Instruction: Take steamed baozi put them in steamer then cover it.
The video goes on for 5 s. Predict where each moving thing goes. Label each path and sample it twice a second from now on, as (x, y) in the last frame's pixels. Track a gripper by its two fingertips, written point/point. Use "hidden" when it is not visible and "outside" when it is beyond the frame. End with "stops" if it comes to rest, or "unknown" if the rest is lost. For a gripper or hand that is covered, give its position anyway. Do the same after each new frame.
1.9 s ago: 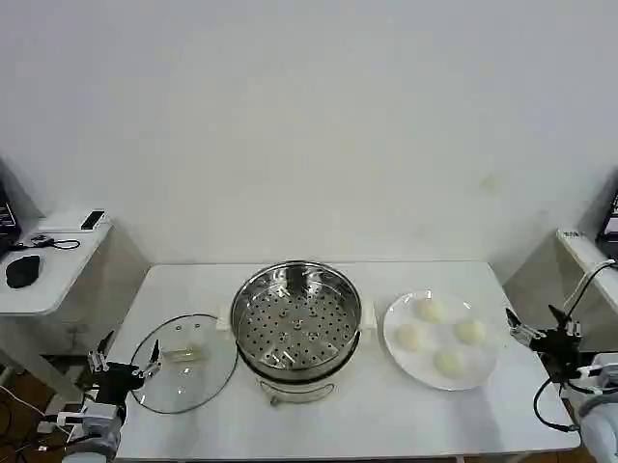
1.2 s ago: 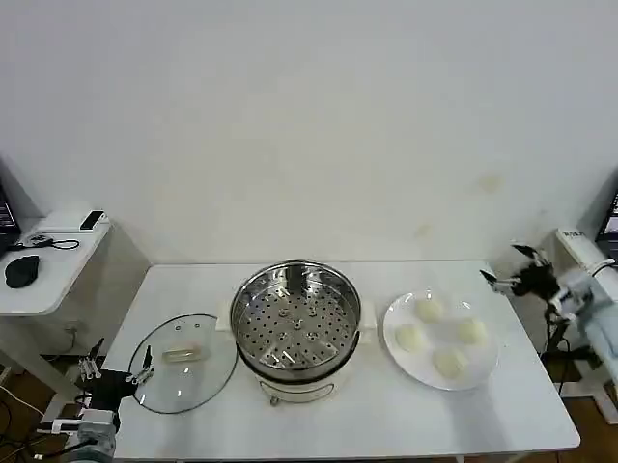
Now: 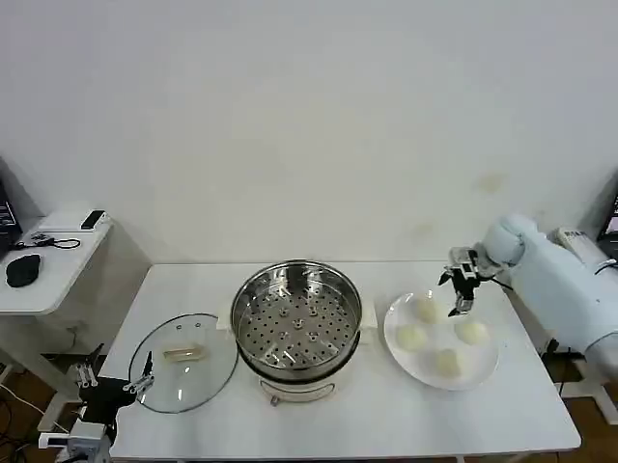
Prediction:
white steamed baozi: (429, 310) (429, 310) (429, 310) (429, 309) (430, 305) (415, 273) (382, 241) (340, 247) (311, 255) (305, 268) (298, 283)
robot's left gripper: (109, 340)/(151, 347) (111, 341)/(153, 348) (112, 344)/(153, 350) (112, 344)/(153, 351) (113, 345)/(154, 351) (117, 346)/(158, 353) (115, 351)/(155, 358) (113, 358)/(154, 364) (115, 364)/(156, 369) (110, 370)/(152, 375) (110, 373)/(152, 378)
robot's right gripper: (443, 322)/(436, 296) (437, 322)/(429, 296) (430, 325)/(423, 300) (431, 324)/(426, 303) (435, 317)/(430, 296) (415, 275)/(411, 254) (357, 247)/(347, 224) (328, 260)/(307, 243) (320, 268)/(294, 259) (315, 282)/(290, 276) (307, 296)/(282, 289)

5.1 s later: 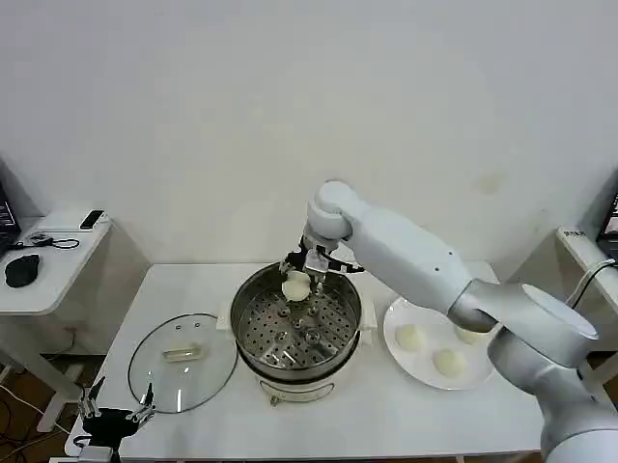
robot's left gripper: (110, 373)/(152, 378) (111, 373)/(152, 378) (116, 371)/(157, 376) (126, 365)/(166, 371) (129, 360)/(170, 367) (137, 361)/(176, 369) stops
robot's right gripper: (305, 297)/(281, 290) (302, 298)/(272, 289) (305, 288)/(276, 276) (342, 264)/(320, 237) (397, 284)/(387, 254) (407, 319)/(400, 291) (411, 339)/(404, 312) (410, 349)/(404, 323) (411, 354)/(405, 328) (408, 351)/(405, 332) (409, 345)/(406, 326)

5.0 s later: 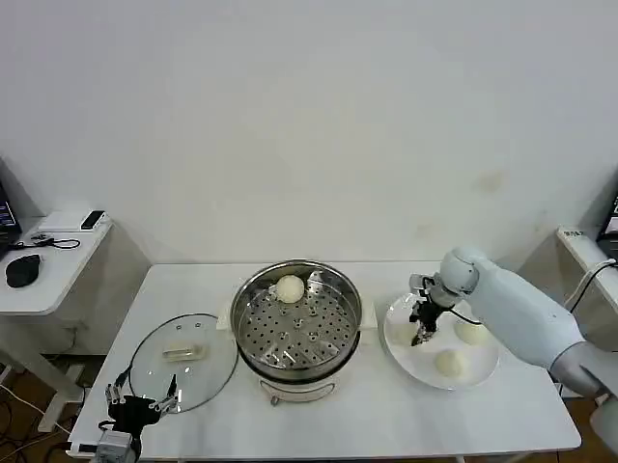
white steamed baozi: (409, 334) (409, 302) (364, 251) (311, 275) (267, 299) (258, 314) stops
robot's left gripper: (138, 363)/(176, 370) (138, 360)/(176, 367) (133, 358)/(172, 366) (129, 355)/(170, 363) (126, 357)/(167, 364) (126, 357)/(167, 364) (127, 358)/(168, 365) (131, 352)/(171, 359) (130, 352)/(170, 359) (133, 358)/(174, 365) (135, 361)/(174, 368)
robot's right gripper: (409, 345)/(406, 326) (401, 301)/(398, 282) (343, 265)/(339, 245) (285, 295)/(279, 274) (263, 323)/(258, 303) (258, 336)/(251, 311) (258, 333)/(251, 305) (310, 303)/(298, 274) (397, 312)/(382, 282) (432, 349)/(419, 319) (441, 366)/(429, 337)

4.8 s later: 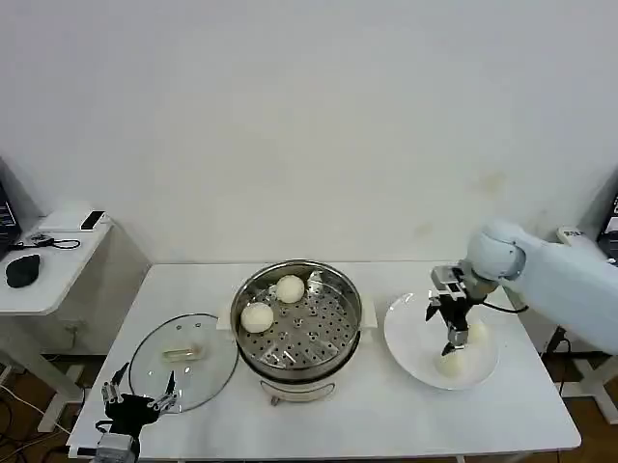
white steamed baozi: (449, 363) (449, 363) (449, 363) (449, 363) (449, 363) (448, 359) (435, 326) (384, 277) (329, 262) (298, 299) (290, 318)
robot's left gripper: (134, 360)/(174, 367) (134, 363)/(173, 370) (135, 364)/(174, 372) (134, 367)/(173, 374) (133, 367)/(172, 373) (134, 366)/(173, 372) (136, 362)/(175, 369) (132, 362)/(172, 368) (121, 363)/(163, 368) stops
robot's right gripper: (438, 361)/(426, 332) (447, 374)/(435, 345) (452, 381)/(441, 353) (452, 381)/(442, 352) (450, 378)/(443, 355) (450, 376)/(443, 354) (437, 337)/(431, 315) (375, 269)/(369, 245) (305, 280)/(290, 257) (303, 320)/(278, 305) (303, 334)/(276, 327)

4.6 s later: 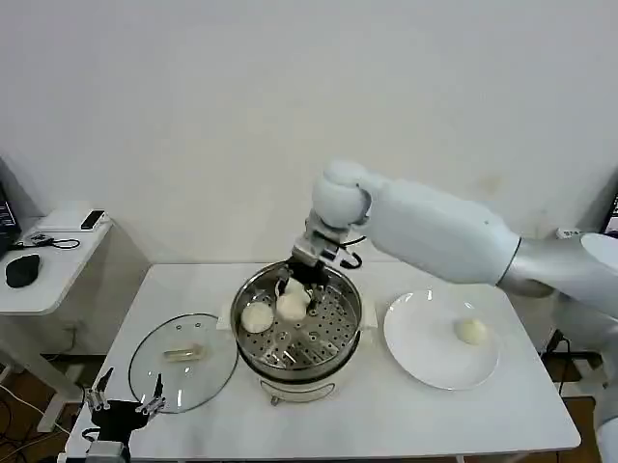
white steamed baozi: (292, 306) (290, 321) (288, 337) (287, 346) stops
robot's left gripper: (119, 365)/(161, 370) (119, 367)/(161, 372) (118, 367)/(160, 372) (119, 367)/(161, 372) (121, 367)/(162, 373) (130, 357)/(170, 364) (130, 354)/(171, 361) (129, 357)/(170, 365) stops
robot's right gripper: (306, 324)/(280, 311) (301, 340)/(274, 334) (299, 354)/(271, 351) (304, 356)/(269, 353) (303, 346)/(268, 341) (340, 299)/(312, 276) (406, 284)/(393, 254) (441, 308)/(433, 281) (461, 336)/(454, 310) (471, 342)/(464, 316) (472, 347)/(464, 321)

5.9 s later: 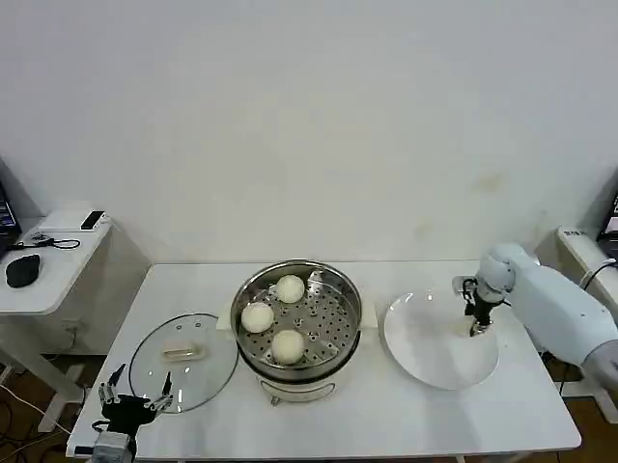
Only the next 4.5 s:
white steamed baozi: (468, 327) (409, 306) (350, 286) (304, 276) (310, 306) (318, 311) (324, 312) stops
robot's left gripper: (131, 360)/(171, 367) (129, 358)/(169, 365) (122, 357)/(163, 363) (124, 352)/(165, 359) (123, 351)/(165, 357) (124, 352)/(166, 358) (125, 352)/(167, 357) (123, 350)/(165, 355) (123, 353)/(165, 358) (115, 347)/(158, 352)
robot's right gripper: (467, 336)/(463, 320) (412, 287)/(407, 269) (329, 266)/(324, 247) (301, 301)/(295, 283) (311, 324)/(306, 306) (319, 326)/(314, 309) (324, 328)/(315, 300) (316, 294)/(311, 264) (315, 194)/(330, 161) (392, 213)/(422, 198)

